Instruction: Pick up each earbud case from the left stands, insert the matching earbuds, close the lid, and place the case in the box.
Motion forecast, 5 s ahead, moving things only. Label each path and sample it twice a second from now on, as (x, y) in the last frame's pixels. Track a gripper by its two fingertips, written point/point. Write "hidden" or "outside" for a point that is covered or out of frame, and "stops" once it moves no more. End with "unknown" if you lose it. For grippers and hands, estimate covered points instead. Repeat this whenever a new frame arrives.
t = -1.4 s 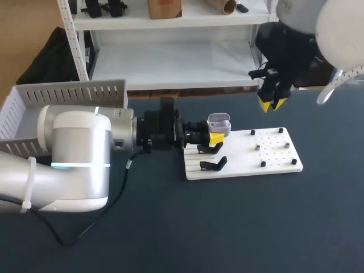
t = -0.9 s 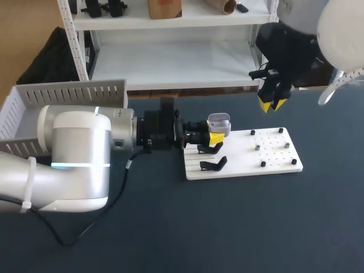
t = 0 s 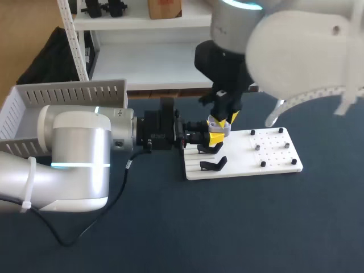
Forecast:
lavender earbud: (226, 123) (217, 120) stops
robot's right gripper: (222, 125)/(228, 122) (213, 121)/(218, 118) (215, 125)/(220, 122) (216, 125)/(222, 121) (215, 126)/(220, 123) (212, 128)/(221, 123) (212, 127)/(221, 121) (211, 124)/(222, 118) (210, 115)/(221, 109) (228, 127)/(231, 125) (221, 129)/(224, 126)

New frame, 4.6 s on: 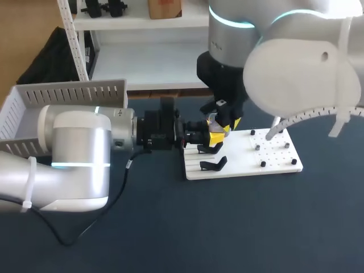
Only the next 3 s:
lavender earbud case: (220, 125) (220, 125) (220, 125) (220, 125) (220, 126) (220, 127) (208, 119)
robot's left gripper: (221, 130)/(223, 135) (221, 130)/(223, 135) (221, 130)/(223, 135) (221, 130)/(223, 135) (221, 130)/(223, 135) (221, 130)/(223, 136) (213, 122)/(214, 128)
robot's right gripper: (227, 129)/(231, 127) (218, 127)/(222, 125) (214, 113)/(219, 110) (217, 105)/(225, 101) (218, 113)/(226, 110) (223, 116)/(232, 112) (235, 114)/(254, 108)

